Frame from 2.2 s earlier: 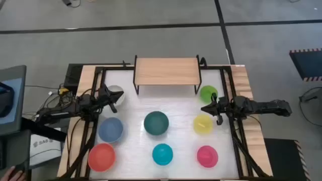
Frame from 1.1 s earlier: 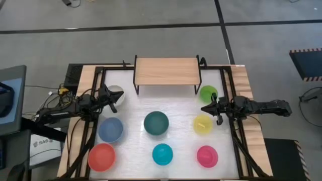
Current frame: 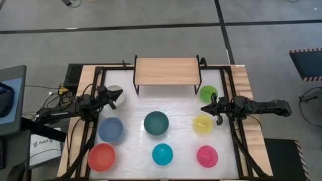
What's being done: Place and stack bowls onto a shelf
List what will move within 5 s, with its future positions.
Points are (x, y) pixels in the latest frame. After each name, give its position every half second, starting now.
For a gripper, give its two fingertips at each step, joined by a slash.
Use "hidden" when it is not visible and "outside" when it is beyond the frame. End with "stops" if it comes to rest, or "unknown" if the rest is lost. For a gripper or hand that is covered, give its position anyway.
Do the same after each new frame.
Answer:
light green bowl: (209, 94) (209, 94) (209, 94) (209, 94) (209, 94) (209, 94) (210, 78) (212, 58) (187, 64) (185, 69) (185, 69)
robot's left gripper: (123, 90)/(123, 90) (116, 82)/(116, 82) (115, 81)/(115, 81) (113, 76)/(114, 76) (123, 75)/(124, 75) (128, 71)/(129, 72) (136, 72)/(138, 74) stops
robot's right gripper: (201, 110)/(201, 109) (202, 102)/(202, 101) (207, 85)/(207, 85) (214, 83)/(216, 83) (214, 91)/(220, 92) (214, 94)/(217, 94) (220, 91)/(220, 91) (217, 58)/(217, 58) (192, 62)/(193, 62) (191, 67)/(194, 66) (203, 75)/(209, 74)

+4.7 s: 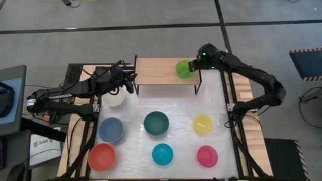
yellow bowl: (203, 124) (203, 124) (203, 124) (203, 123) (197, 110) (191, 97) (185, 88) (182, 83) (182, 70) (184, 62) (186, 66)
robot's left gripper: (135, 71)/(137, 73) (138, 73)/(140, 76) (155, 78)/(156, 82) (163, 81)/(164, 84) (166, 81)/(168, 85) (170, 83)/(172, 87) (179, 76)/(182, 82) (179, 74)/(179, 75) (176, 61)/(176, 61) (182, 54)/(182, 54) (181, 57)/(181, 57)
robot's right gripper: (192, 64)/(197, 62) (208, 93)/(213, 91) (208, 118)/(212, 115) (207, 119)/(210, 117) (201, 110)/(201, 110) (197, 92)/(198, 92) (193, 81)/(193, 81) (190, 77)/(191, 76) (194, 67)/(201, 63) (201, 62)/(208, 59) (202, 65)/(209, 62)

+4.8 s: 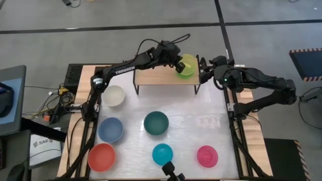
pink bowl: (207, 156) (207, 156) (207, 156) (207, 156) (208, 156) (209, 155) (202, 127) (194, 91) (187, 63) (184, 66) (184, 66)
robot's left gripper: (182, 57)/(182, 57) (180, 56)/(181, 58) (176, 52)/(180, 55) (171, 51)/(174, 55) (170, 56)/(172, 59) (169, 55)/(172, 60) (166, 54)/(168, 59) (160, 56)/(163, 61) (156, 61)/(158, 66) (155, 68)/(157, 72) (151, 66)/(153, 71)
robot's right gripper: (202, 64)/(209, 61) (202, 66)/(209, 63) (201, 68)/(207, 65) (207, 109)/(212, 104) (210, 143)/(211, 137) (210, 151)/(211, 145) (206, 137)/(206, 137) (195, 84)/(195, 84) (192, 60)/(192, 60) (188, 61)/(191, 60) (187, 61)/(191, 59)

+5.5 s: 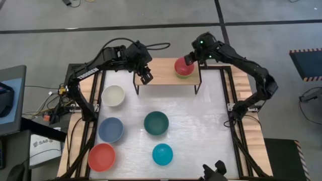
white bowl: (113, 96) (113, 96) (113, 96) (113, 96) (113, 96) (114, 93) (116, 84) (131, 69) (144, 59) (150, 64) (152, 66)
robot's left gripper: (148, 65)/(150, 69) (145, 65)/(148, 70) (140, 68)/(142, 72) (112, 77)/(116, 79) (107, 85)/(111, 86) (107, 89)/(109, 89) (106, 80)/(106, 80) (114, 51)/(114, 51) (136, 56)/(136, 56) (142, 60)/(142, 60) (138, 58)/(140, 59)
robot's right gripper: (187, 57)/(188, 57) (187, 55)/(188, 55) (189, 61)/(190, 61) (183, 70)/(184, 69) (184, 77)/(185, 76) (185, 79)/(186, 79) (186, 80)/(187, 79) (186, 79)/(187, 79) (191, 79)/(192, 78) (197, 79)/(198, 78) (199, 80)/(200, 79)

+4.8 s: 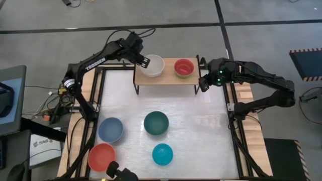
dark green bowl: (156, 123) (156, 123) (156, 123) (156, 123) (158, 117) (162, 100) (162, 92) (160, 89) (152, 62) stops
robot's left gripper: (141, 60)/(143, 60) (131, 55)/(136, 57) (130, 68)/(134, 71) (133, 79)/(137, 83) (132, 79)/(136, 83) (153, 84)/(155, 88) (155, 78)/(158, 82) (155, 77)/(155, 77) (143, 46)/(143, 46) (145, 56)/(145, 56) (140, 51)/(143, 53)
robot's right gripper: (198, 80)/(199, 79) (197, 80)/(198, 79) (174, 101)/(176, 98) (163, 118)/(164, 113) (162, 114)/(163, 114) (166, 89)/(166, 88) (171, 82)/(172, 81) (168, 80)/(170, 78) (168, 67)/(174, 61) (172, 71)/(178, 66) (175, 79)/(180, 74)

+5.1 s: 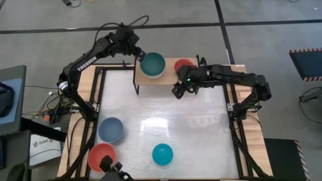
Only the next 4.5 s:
turquoise bowl: (163, 154) (163, 154) (163, 154) (163, 154) (166, 154) (167, 139) (171, 114) (178, 87) (184, 66) (184, 66)
robot's left gripper: (138, 48)/(142, 51) (139, 51)/(142, 54) (131, 68)/(134, 71) (132, 102)/(135, 105) (135, 107)/(138, 110) (135, 106)/(138, 109) (132, 103)/(135, 106) (131, 100)/(134, 103) (131, 94)/(134, 98) (121, 109)/(122, 113)
robot's right gripper: (174, 84)/(179, 79) (170, 114)/(174, 110) (171, 126)/(173, 121) (166, 142)/(167, 137) (167, 149)/(168, 144) (168, 138)/(168, 138) (176, 87)/(176, 87) (191, 62)/(191, 62) (189, 61)/(193, 61) (183, 74)/(187, 71)

